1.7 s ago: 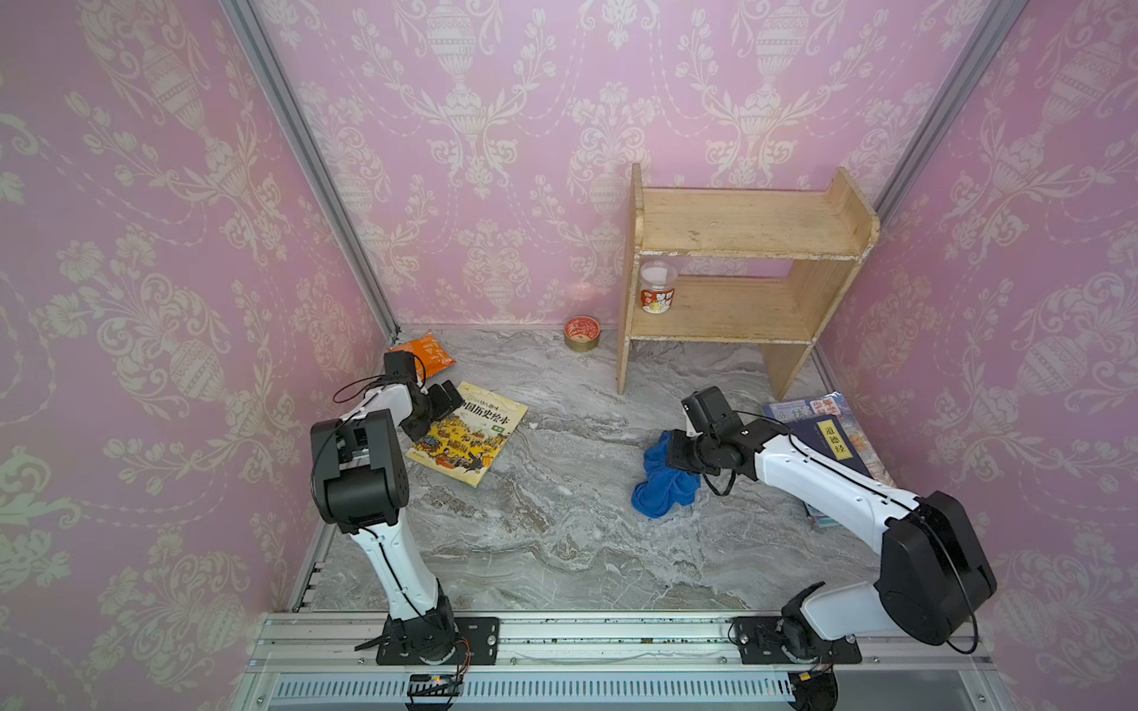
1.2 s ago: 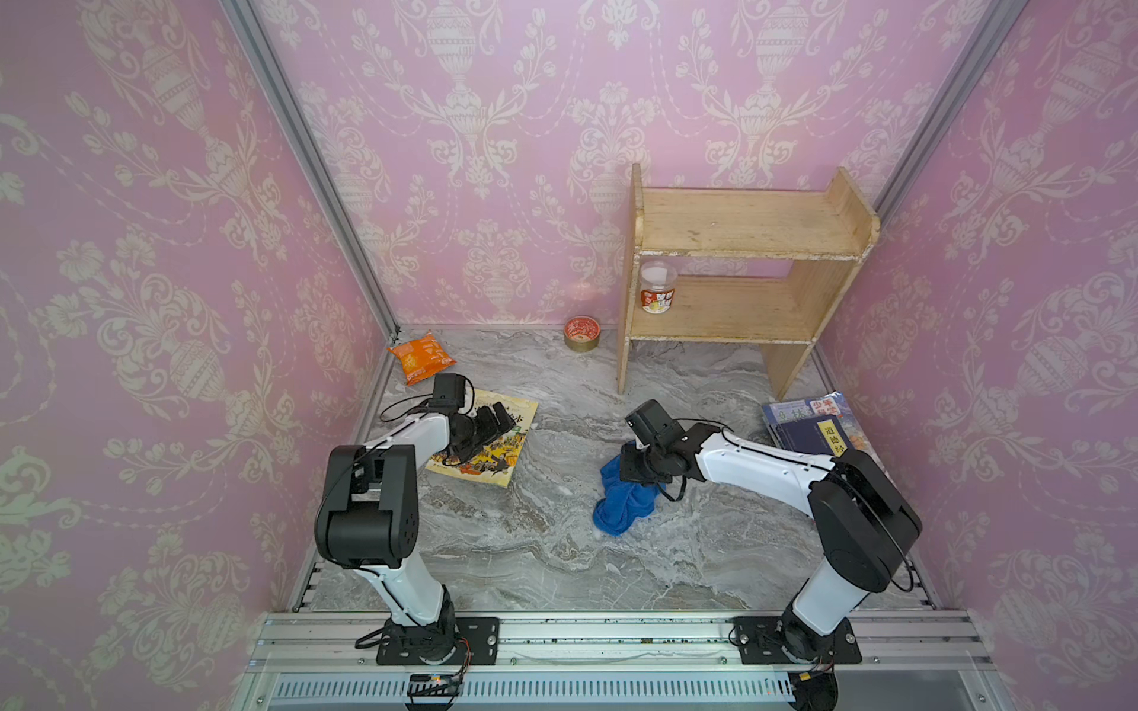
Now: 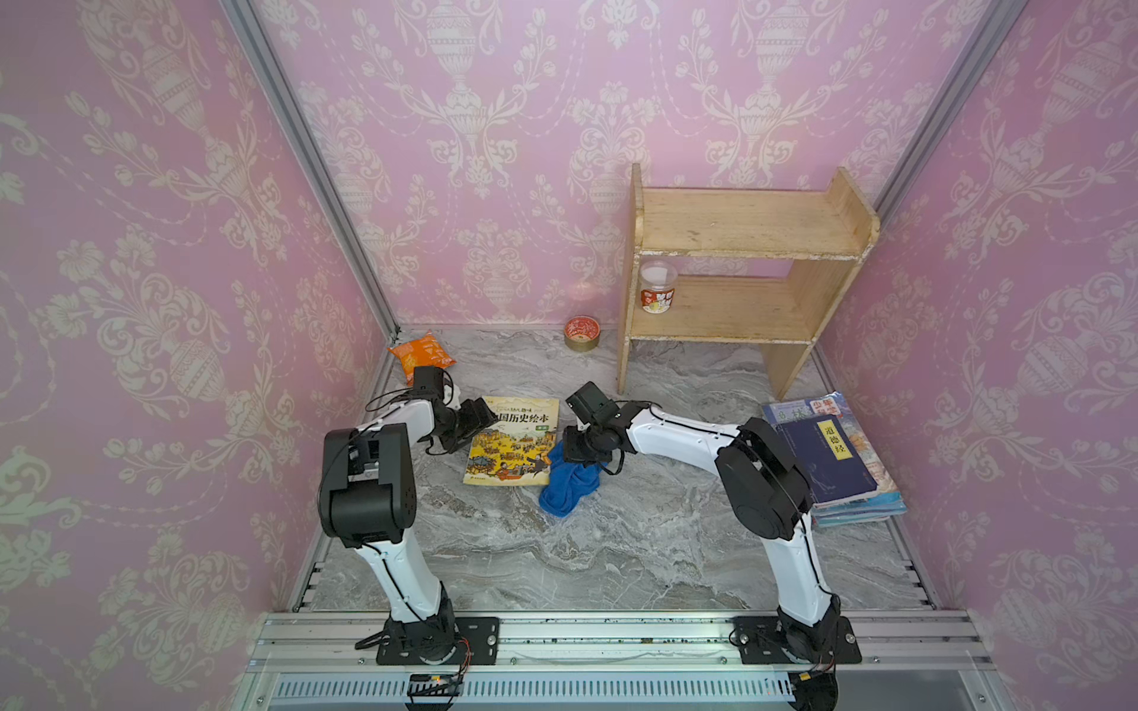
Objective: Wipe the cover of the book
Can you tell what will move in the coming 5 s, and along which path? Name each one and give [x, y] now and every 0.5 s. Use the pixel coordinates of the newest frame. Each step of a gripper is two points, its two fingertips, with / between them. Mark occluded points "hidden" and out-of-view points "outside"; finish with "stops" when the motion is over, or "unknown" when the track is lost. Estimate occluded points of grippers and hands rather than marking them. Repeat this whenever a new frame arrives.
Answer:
yellow picture book: [514, 441] [555, 459] [591, 475] [596, 480] [608, 505] stops
blue cloth: [569, 482] [611, 498] [648, 512] [650, 510] [624, 475] [624, 503] [624, 506] [623, 508] [612, 497] [587, 457] [601, 447]
robot's left gripper: [473, 440]/[498, 421] [528, 468]/[537, 460] [556, 474]/[561, 470] [567, 481]/[568, 481] [575, 510]/[577, 509] stops
robot's right gripper: [567, 453]/[569, 454] [619, 476]/[620, 476] [636, 491]/[638, 492] [650, 484]/[652, 484] [633, 435]/[634, 435] [622, 454]/[624, 454] [603, 482]/[638, 466] [615, 526]/[642, 501] [607, 490]/[610, 489] [584, 473]/[588, 473] [584, 458]/[588, 459]

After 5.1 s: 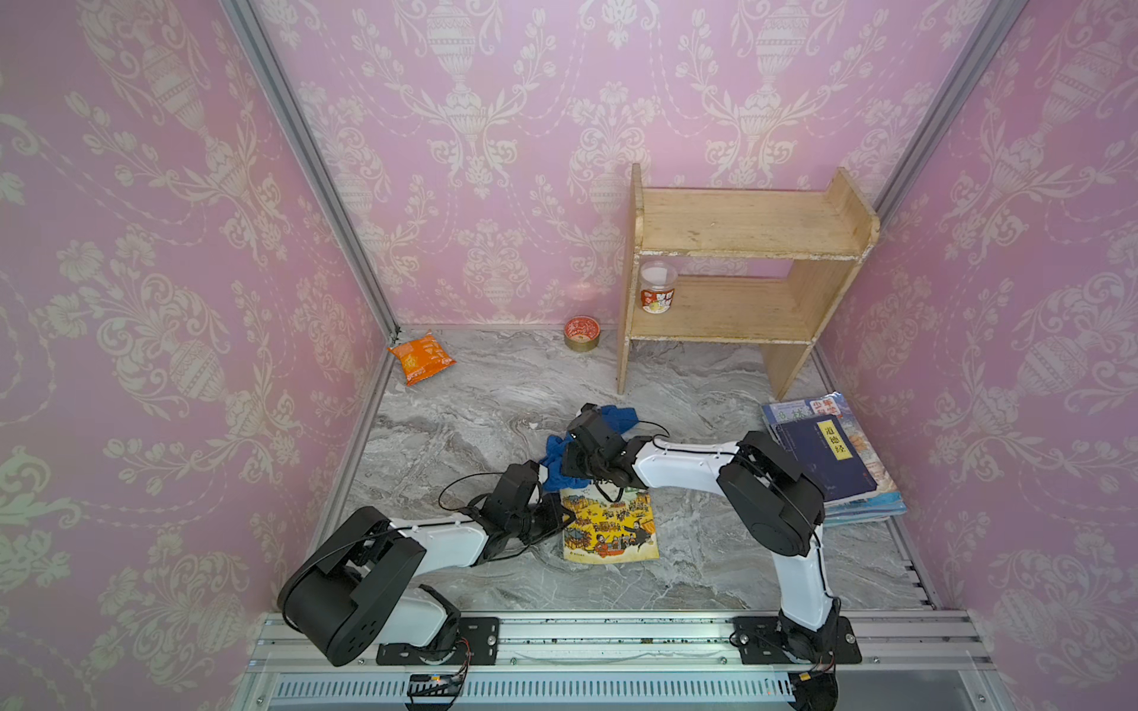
blue cloth: [583, 450] [626, 451] [620, 464] [598, 469] [608, 482] [630, 490] [629, 498] [609, 521] [606, 515] [628, 464] [610, 486]
robot's left gripper: [574, 518]/[575, 518] [573, 518]/[574, 517] [571, 519]/[572, 518] [573, 518]/[574, 518] [574, 517]/[575, 517] [562, 480]/[573, 472] [595, 464]/[595, 464] [596, 464]/[597, 464] [584, 460]/[585, 459] stops
robot's right gripper: [565, 462]/[569, 462] [626, 471]/[629, 472] [579, 490]/[583, 490] [597, 491]/[600, 492] [612, 516]/[615, 517] [644, 516]/[647, 517] [649, 509]/[652, 510] [596, 507]/[599, 507] [644, 542]/[647, 542] [631, 468]/[634, 469] [596, 518]/[600, 518]

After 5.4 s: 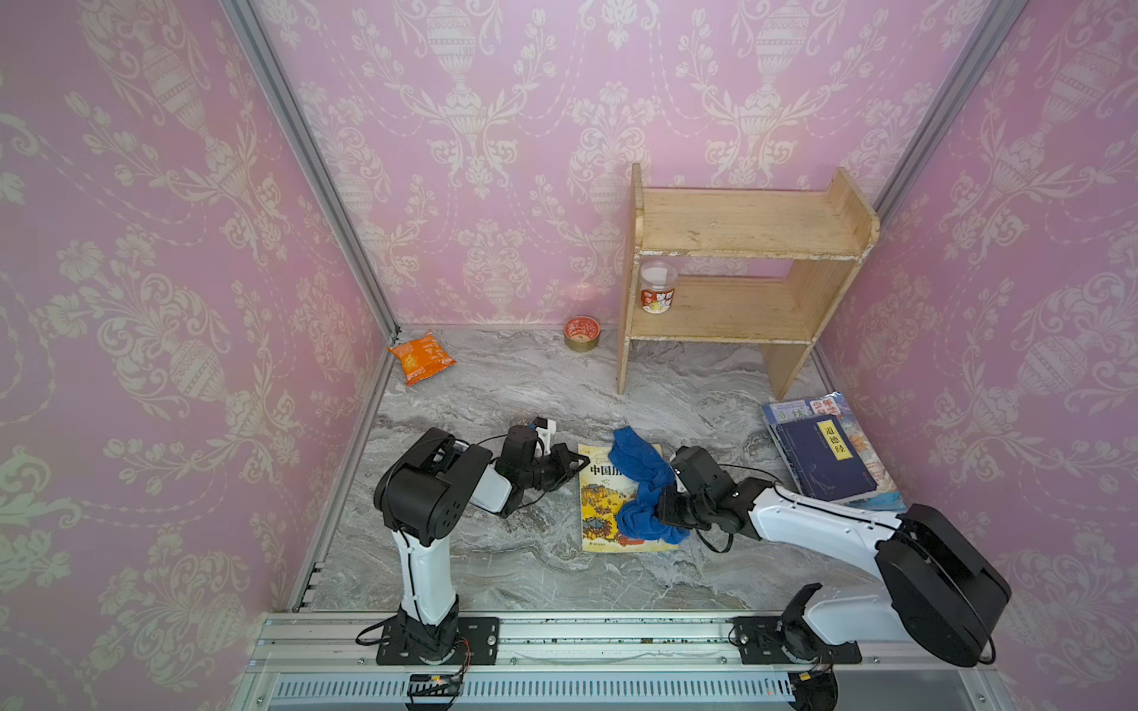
yellow picture book: [629, 498] [628, 498] [629, 495] [629, 492] [665, 492] [740, 485] [826, 456] [851, 462] [839, 464] stops
blue cloth: [647, 489] [610, 489] [620, 459] [629, 430] [698, 417] [813, 370] [827, 389] [805, 411] [792, 415] [789, 414] [765, 425]
robot's left gripper: [587, 461]/[588, 461] [587, 461]/[587, 461] [587, 459]/[588, 459] [591, 457]/[592, 456] [612, 443]/[613, 443] [714, 429]/[715, 429] [809, 397]/[809, 397] [803, 417]/[805, 414] [803, 411]/[804, 410] [779, 433]/[809, 419] [730, 442]/[770, 439]
robot's right gripper: [655, 511]/[659, 512] [611, 517]/[614, 516] [659, 504]/[662, 505] [639, 445]/[642, 447] [684, 453]/[687, 454] [822, 367]/[827, 370] [833, 389]/[838, 392] [816, 409]/[820, 412] [803, 410]/[807, 412] [801, 409]/[806, 412] [785, 408]/[789, 411]

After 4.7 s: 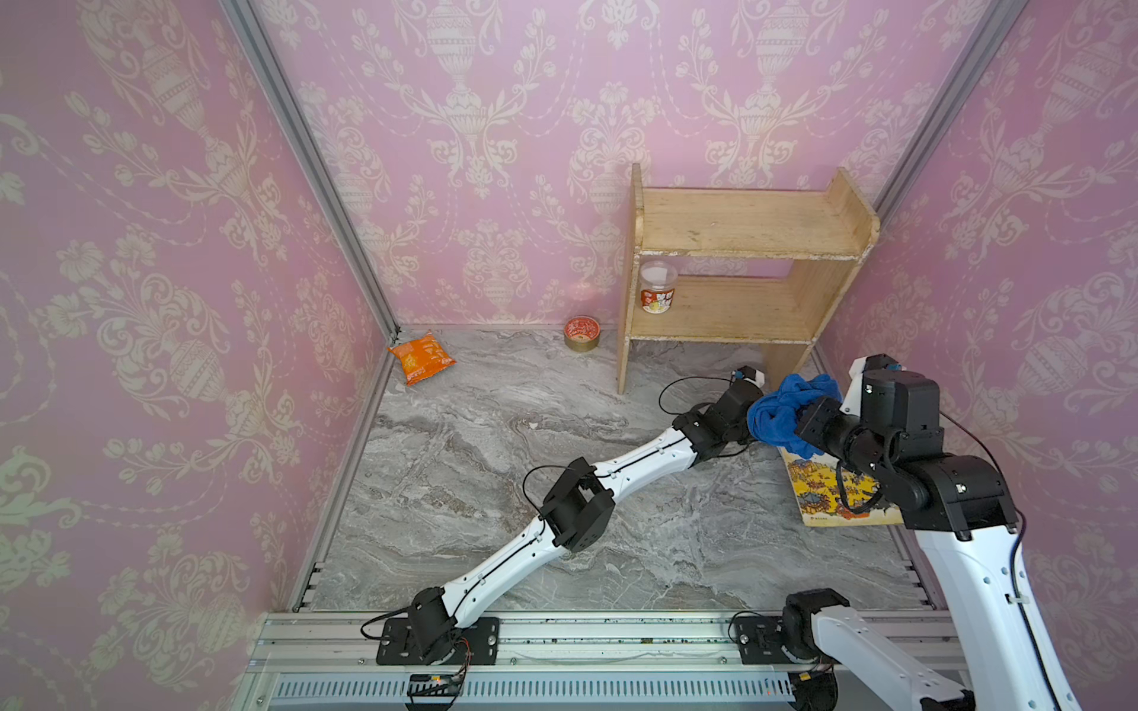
blue cloth: [789, 414] [749, 432] [699, 451] [676, 446] [613, 456] [576, 462] stops
robot's left gripper: [770, 423]/[807, 413] [667, 473]/[703, 475] [654, 450]/[683, 469] [627, 439]/[628, 440] [516, 430]/[560, 429] [472, 429]/[520, 425] [417, 454]/[466, 441] [411, 454]/[457, 440] [409, 448]/[455, 434] [423, 421]/[467, 415] [437, 422]/[480, 420]
robot's right gripper: [801, 409]/[806, 411] [752, 413]/[774, 424] [676, 418]/[705, 434] [711, 402]/[743, 419] [746, 408]/[787, 418] [733, 436]/[776, 439] [735, 452]/[778, 454] [723, 434]/[765, 434] [730, 421]/[773, 422] stops

